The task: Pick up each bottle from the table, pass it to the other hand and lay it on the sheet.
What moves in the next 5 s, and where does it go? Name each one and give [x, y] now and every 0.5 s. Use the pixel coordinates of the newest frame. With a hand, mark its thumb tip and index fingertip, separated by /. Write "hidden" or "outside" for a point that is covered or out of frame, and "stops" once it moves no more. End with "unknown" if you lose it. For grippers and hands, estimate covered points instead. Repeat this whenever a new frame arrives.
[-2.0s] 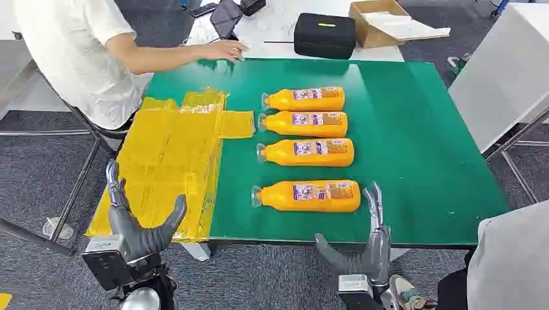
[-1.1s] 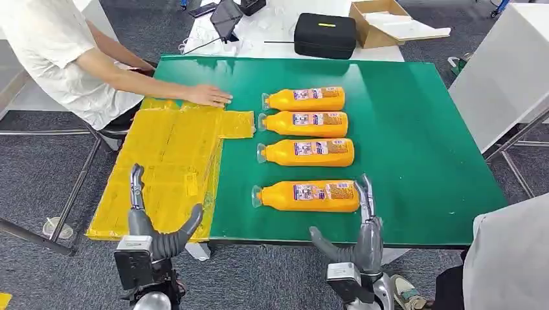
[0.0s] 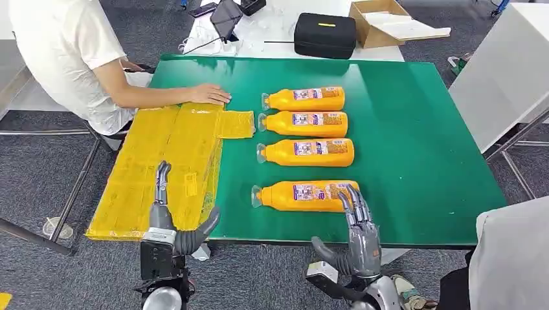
orange detergent bottle: [309, 195] [309, 195] [308, 192] [308, 189] [307, 187] [306, 185] [290, 183] [298, 181] [296, 179] [276, 182] [258, 187]
left robot hand: [216, 207]/[165, 163] [247, 209]/[204, 160] [261, 199]/[219, 151] [265, 201]/[224, 152] [270, 204]/[230, 153] [270, 204]/[230, 153] [249, 203]/[202, 156] [230, 203]/[184, 168] [247, 213]/[214, 176] [262, 218]/[233, 176] [266, 215]/[235, 178]
right robot hand: [314, 238]/[340, 193] [329, 229]/[341, 183] [316, 214]/[319, 167] [315, 209]/[317, 168] [314, 205]/[316, 170] [314, 200]/[314, 169] [303, 203]/[302, 171] [306, 207]/[316, 175] [301, 207]/[316, 174] [285, 211]/[295, 174] [272, 218]/[276, 177]
human hand (red bead bracelet) on the right: outside outside [546, 41]/[535, 49] [546, 44]/[537, 56] [546, 47]/[539, 63] outside outside outside outside outside outside

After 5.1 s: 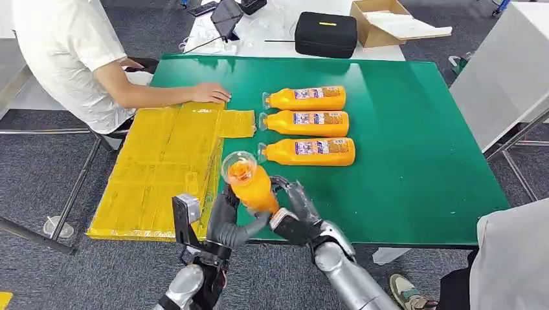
orange detergent bottle: [255, 188] [257, 188] [259, 188] [261, 189] [255, 188] [240, 184] [221, 184] [196, 185] [181, 185] stops
left robot hand: [267, 214]/[235, 178] [268, 210]/[237, 176] [270, 206]/[238, 174] [271, 205]/[240, 173] [267, 204]/[237, 169] [255, 202]/[227, 164] [239, 202]/[216, 164] [220, 198]/[207, 166] [210, 195]/[202, 166] [213, 196]/[204, 163] [216, 197]/[206, 159]
right robot hand: [269, 219]/[272, 178] [268, 220]/[274, 178] [266, 221]/[277, 178] [266, 222]/[279, 177] [266, 224]/[281, 172] [274, 228]/[293, 170] [288, 230]/[312, 175] [293, 226]/[321, 175] [295, 225]/[326, 176] [294, 227]/[325, 179] [294, 230]/[324, 182]
human hand (red bead bracelet) on the right: outside outside outside outside outside outside [533, 110]/[523, 121] [497, 103]/[483, 117] [476, 99]/[459, 115] outside outside

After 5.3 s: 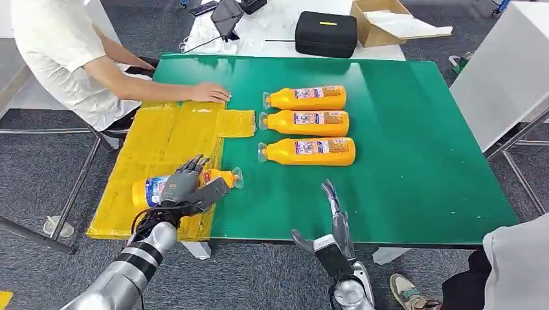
orange detergent bottle: [184, 188] [184, 187] [184, 187] [184, 187] [183, 164] [182, 135] [190, 106] [195, 95] stops
orange detergent bottle: [308, 152] [308, 152] [308, 152] [314, 182] [313, 185] [310, 179] [310, 176] [308, 172] [306, 168] [312, 166] [281, 177]
left robot hand: [218, 197]/[208, 158] [239, 195]/[215, 149] [260, 193]/[223, 141] [271, 195]/[230, 140] [279, 194]/[239, 135] [287, 191]/[250, 130] [291, 192]/[253, 130] [284, 189]/[245, 132] [265, 186]/[229, 139] [249, 196]/[219, 152] [258, 204]/[228, 159]
right robot hand: [293, 231]/[323, 184] [310, 225]/[334, 177] [327, 219]/[344, 171] [332, 213]/[342, 166] [331, 205]/[338, 162] [330, 196]/[333, 158] [329, 197]/[332, 162] [326, 200]/[331, 167] [319, 203]/[331, 170] [321, 204]/[335, 169] [294, 219]/[305, 177]
human hand (seated person's reaching hand) on the left: [218, 86]/[231, 95] [242, 110]/[249, 122] [266, 134]/[268, 148] [275, 167]/[275, 181] [243, 153]/[245, 166] [202, 126]/[207, 139] [177, 82]/[182, 83] [169, 65]/[176, 66] stops
human hand (red bead bracelet) on the right: outside outside outside outside outside [521, 79]/[510, 62] [534, 71]/[523, 55] outside outside outside outside

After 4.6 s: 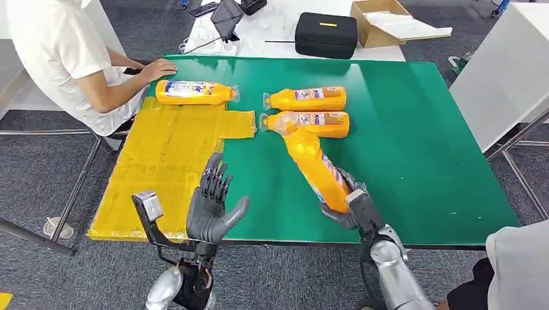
orange detergent bottle: [314, 165] [273, 180] [257, 182] [262, 186] [269, 188] [234, 176] [216, 172] [201, 170] [206, 180] stops
left robot hand: [246, 199]/[218, 154] [261, 206]/[230, 160] [270, 203]/[233, 170] [272, 206]/[238, 174] [281, 206]/[247, 178] [250, 182]/[214, 165] [232, 180]/[208, 154] [219, 179]/[207, 146] [226, 189]/[219, 158] [228, 192]/[223, 158] [235, 199]/[229, 157]
right robot hand: [322, 205]/[336, 169] [287, 223]/[297, 179] [272, 225]/[280, 180] [269, 230]/[284, 188] [269, 234]/[290, 194] [272, 223]/[287, 168] [272, 220]/[290, 165] [271, 218]/[291, 163] [269, 218]/[288, 162] stops
human hand (red bead bracelet) on the right: outside outside outside outside outside outside outside [478, 110]/[461, 128] [449, 117]/[438, 134] [445, 124]/[434, 140] outside

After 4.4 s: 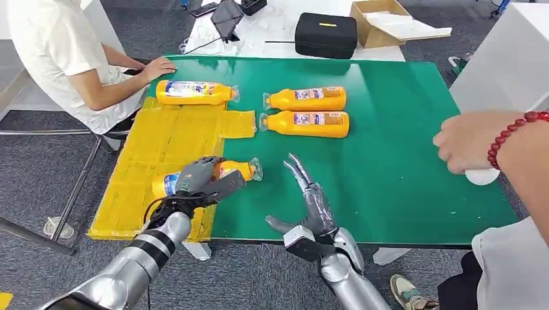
orange detergent bottle: [204, 181] [205, 182] [206, 184] [206, 184] [206, 184] [205, 187] [200, 173] [192, 146] [186, 124] [184, 120] [183, 118]
orange detergent bottle: [305, 123] [305, 123] [305, 123] [305, 123] [311, 130] [320, 165] [324, 183] [325, 179] [324, 176] [315, 177] [317, 175]
left robot hand: [226, 190]/[222, 158] [233, 197]/[228, 157] [240, 204]/[234, 156] [252, 205]/[241, 149] [269, 210]/[247, 152] [278, 215]/[252, 158] [283, 216]/[258, 156] [291, 215]/[266, 154] [296, 213]/[270, 152] [289, 205]/[258, 147] [268, 208]/[234, 157]
right robot hand: [267, 218]/[285, 162] [266, 217]/[286, 161] [265, 216]/[286, 161] [272, 219]/[286, 166] [312, 215]/[321, 164] [335, 211]/[342, 161] [337, 206]/[343, 161] [341, 197]/[347, 159] [343, 192]/[348, 159] [335, 199]/[340, 166] [328, 206]/[341, 174]
human hand (seated person's reaching hand) on the left: [168, 61]/[176, 67] [168, 60]/[176, 66] [169, 60]/[177, 66] [181, 46]/[188, 43] [243, 90]/[249, 92] [283, 153]/[287, 164] [266, 156]/[269, 169] [232, 131]/[238, 145] [202, 107]/[209, 120] [182, 83]/[189, 92] [169, 69]/[177, 74]
human hand (red bead bracelet) on the right: [445, 124]/[434, 140] outside outside outside outside outside outside outside [520, 59]/[509, 43] outside outside

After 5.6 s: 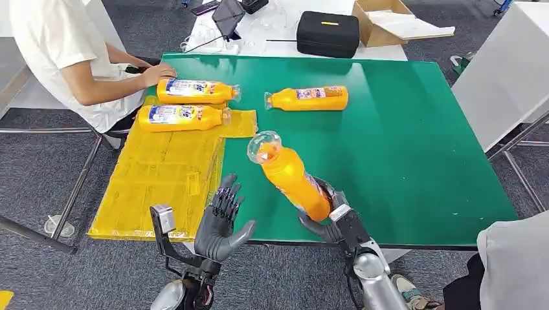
orange detergent bottle: [292, 177] [251, 193] [245, 189] [243, 187] [221, 177] [172, 164] [195, 185] stops
left robot hand: [254, 222]/[234, 176] [265, 218]/[226, 182] [266, 206]/[222, 177] [260, 199]/[222, 175] [240, 187]/[200, 169] [194, 176]/[148, 159] [211, 188]/[196, 166] [218, 194]/[216, 164] [220, 194]/[218, 161] stops
right robot hand: [300, 216]/[314, 178] [271, 224]/[278, 188] [262, 226]/[269, 187] [255, 240]/[263, 184] [271, 226]/[281, 174] [347, 194]/[363, 149] [354, 192]/[365, 143] [311, 193]/[343, 144] [304, 191]/[340, 143] [297, 190]/[336, 143] [293, 191]/[333, 144]
human hand (seated person's reaching hand) on the left: [169, 68]/[177, 73] [169, 68]/[177, 73] [169, 66]/[177, 72] [169, 66]/[177, 72] [169, 66]/[178, 71] [169, 65]/[178, 71] [156, 65]/[166, 65] [262, 84]/[272, 90] [273, 89]/[280, 96] [284, 94]/[287, 103] [286, 94]/[288, 103]
human hand (red bead bracelet) on the right: outside outside outside outside outside [496, 128]/[479, 146] [485, 122]/[469, 138] [489, 126]/[474, 140] [489, 118]/[474, 134] [489, 110]/[474, 127] [508, 83]/[490, 98]

